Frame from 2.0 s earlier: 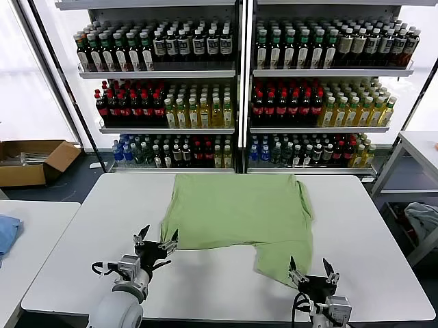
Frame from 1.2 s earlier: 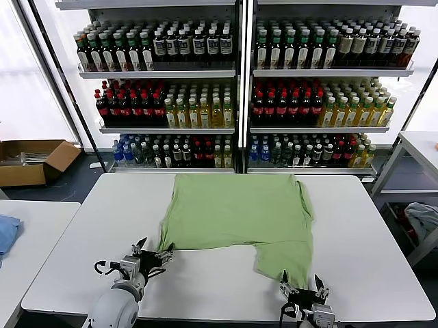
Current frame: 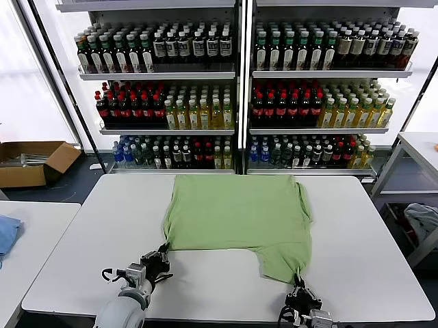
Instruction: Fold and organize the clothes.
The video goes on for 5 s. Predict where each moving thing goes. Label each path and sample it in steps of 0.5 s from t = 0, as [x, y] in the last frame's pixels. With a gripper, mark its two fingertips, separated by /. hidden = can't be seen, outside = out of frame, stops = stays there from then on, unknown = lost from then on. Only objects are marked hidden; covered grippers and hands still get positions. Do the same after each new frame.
green polo shirt: [242, 218] [241, 214] [240, 206] [241, 199] [240, 195] stops
robot's left gripper: [166, 251]/[167, 251] [168, 240]/[170, 240] [167, 210]/[168, 210] [171, 194]/[172, 194] [173, 189]/[175, 189] [171, 190]/[173, 190] [167, 187]/[180, 187] [156, 194]/[180, 196] [155, 200]/[178, 202] [156, 199]/[178, 202] [164, 202]/[177, 204]
robot's right gripper: [299, 276]/[297, 275] [302, 244]/[300, 244] [301, 212]/[299, 212] [294, 191]/[292, 191] [285, 184]/[283, 184] [281, 178]/[279, 178] [295, 176]/[280, 175] [312, 192]/[287, 188] [317, 206]/[291, 203] [315, 213]/[291, 210] [306, 218]/[295, 216]

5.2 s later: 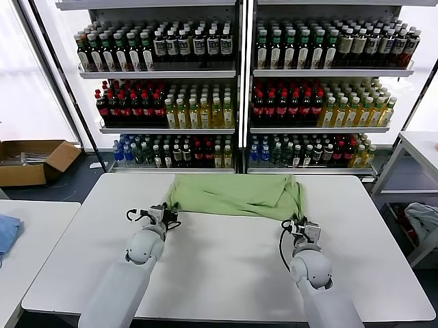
green polo shirt: [238, 195] [238, 198] [237, 211] [238, 234] [239, 245] stops
robot's left gripper: [168, 204]/[176, 206] [169, 209]/[170, 210] [161, 225]/[162, 226] [156, 272]/[157, 273] [149, 269]/[166, 272] [147, 232]/[175, 238] [152, 202]/[176, 208] [154, 197]/[176, 202] [156, 201]/[177, 206] [158, 205]/[179, 209] [168, 215]/[177, 217]
robot's right gripper: [303, 220]/[299, 219] [303, 223]/[301, 222] [312, 237]/[309, 236] [328, 270]/[320, 269] [339, 254]/[312, 250] [320, 216]/[293, 214] [303, 181]/[278, 181] [292, 176]/[270, 175] [284, 180]/[263, 180] [285, 186]/[265, 186] [282, 192]/[269, 192]

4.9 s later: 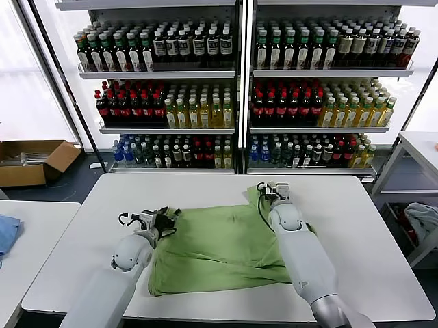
green polo shirt: [239, 245] [239, 246] [238, 244] [235, 243] [235, 254] [236, 259] stops
robot's left gripper: [166, 212]/[178, 215] [173, 218]/[174, 218] [171, 206]/[173, 206] [165, 205]/[166, 205] [167, 223]/[168, 223] [169, 237]/[170, 238] [168, 244]/[169, 244] [163, 236]/[173, 240] [144, 236]/[170, 241] [141, 251]/[169, 252] [150, 260]/[168, 260]
robot's right gripper: [283, 191]/[268, 191] [277, 195]/[273, 195] [279, 182]/[278, 182] [287, 182]/[285, 182] [296, 211]/[294, 210] [305, 229]/[303, 229] [307, 241]/[305, 241] [315, 243]/[304, 243] [336, 225]/[307, 223] stops

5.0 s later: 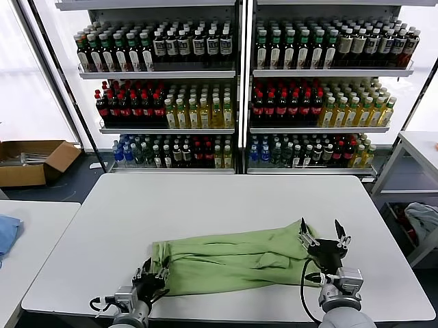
green polo shirt: [237, 261] [230, 260] [158, 251] [132, 247] [148, 248] [162, 247] [167, 247] stops
robot's left gripper: [150, 260]/[168, 260] [152, 256]/[155, 256] [89, 233]/[90, 233] [54, 216]/[56, 216] [141, 230]/[143, 231] [178, 235]/[180, 235] [187, 227]/[189, 227] [200, 238]/[214, 242] [195, 235]/[221, 240] [145, 212]/[173, 215] [119, 224]/[146, 228]
robot's right gripper: [338, 223]/[306, 219] [339, 219]/[307, 216] [337, 215]/[305, 212] [340, 213]/[308, 210] [351, 222]/[317, 217] [349, 233]/[315, 228] [346, 239]/[313, 234] [343, 240]/[310, 235] [339, 239]/[306, 235] [332, 233]/[300, 229] [332, 232]/[300, 229]

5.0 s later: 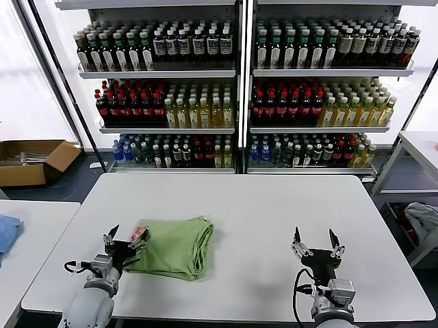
green polo shirt: [169, 247] [166, 248] [166, 248] [166, 248] [166, 248] [157, 246] [116, 240] [134, 238] [152, 236] [176, 236] [190, 244]
robot's left gripper: [119, 224]/[146, 228] [112, 233]/[139, 237] [117, 228]/[143, 230] [126, 236]/[151, 235] [133, 241]/[149, 240] [136, 242]/[139, 242] [98, 232]/[99, 232] [36, 202]/[38, 202] [145, 215]/[147, 215] [198, 222]/[200, 223] [206, 216]/[223, 220]
robot's right gripper: [332, 232]/[300, 229] [330, 231]/[298, 228] [331, 231]/[299, 228] [333, 233]/[301, 230] [334, 231]/[302, 228] [335, 229]/[302, 225] [333, 225]/[301, 222] [332, 225]/[300, 222] [340, 233]/[307, 228] [334, 236]/[302, 232] [309, 240]/[280, 236]

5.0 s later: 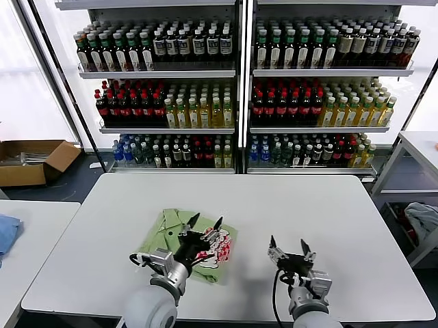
green polo shirt: [190, 244] [190, 244] [190, 244] [206, 241] [232, 236] [247, 233] stops
robot's left gripper: [206, 216]/[223, 220] [159, 213]/[186, 216] [143, 214]/[172, 216] [140, 217]/[168, 218] [144, 217]/[172, 219] [150, 223]/[179, 224] [154, 227]/[182, 230] [156, 228]/[184, 230] [153, 227]/[182, 229] [144, 222]/[174, 223] [143, 221]/[174, 222]
robot's right gripper: [309, 240]/[280, 236] [253, 248]/[229, 243] [231, 256]/[214, 253] [225, 253]/[222, 252] [262, 234]/[261, 234] [293, 218]/[283, 219] [290, 229]/[264, 230] [287, 246]/[262, 243] [289, 241]/[263, 238] [337, 230]/[306, 229] [352, 231]/[318, 231]

